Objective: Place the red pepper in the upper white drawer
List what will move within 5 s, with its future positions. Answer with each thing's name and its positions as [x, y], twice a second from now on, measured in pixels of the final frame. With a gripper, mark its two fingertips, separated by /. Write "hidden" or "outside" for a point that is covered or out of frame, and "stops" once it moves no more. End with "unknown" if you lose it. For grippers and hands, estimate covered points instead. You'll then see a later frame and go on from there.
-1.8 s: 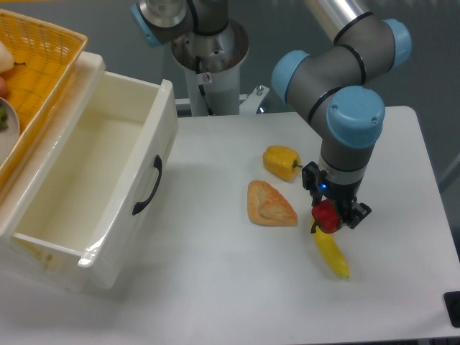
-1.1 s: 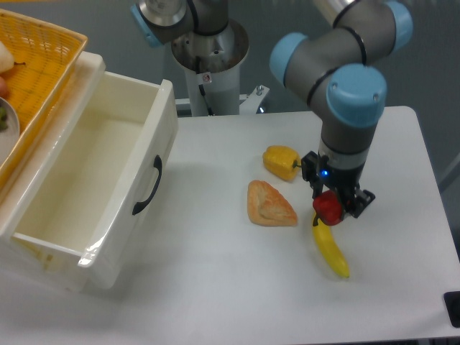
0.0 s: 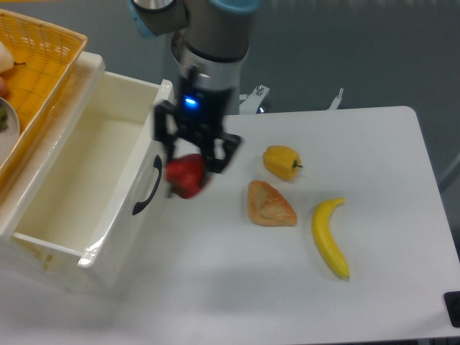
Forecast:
red bell pepper: [187, 175] [114, 161] [91, 162] [90, 163] [89, 165] [90, 169] stops
gripper: [185, 181]/[174, 175] [111, 164]/[100, 156] [92, 166]/[83, 157] [88, 166]/[79, 157] [90, 169]/[81, 160] [90, 171]/[82, 162] [88, 174]/[80, 165] [87, 174]/[79, 165] [90, 174]/[83, 165] stops

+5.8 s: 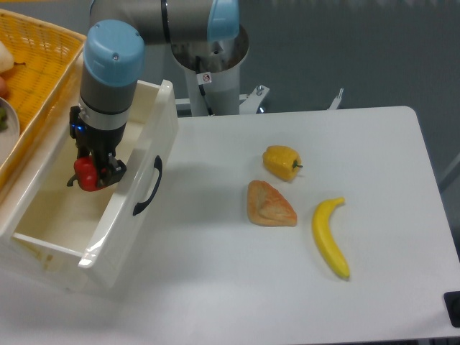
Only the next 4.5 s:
red bell pepper: [90, 173] [87, 174] [89, 193] [92, 211] stops
gripper: [96, 181]/[83, 161] [94, 183]/[78, 159] [91, 185]/[74, 156] [91, 186]/[74, 156] [90, 187]/[72, 156] [91, 189]/[71, 157] [121, 196]/[93, 162] [207, 200]/[165, 170] [282, 203]/[236, 183] [327, 212]/[286, 195]

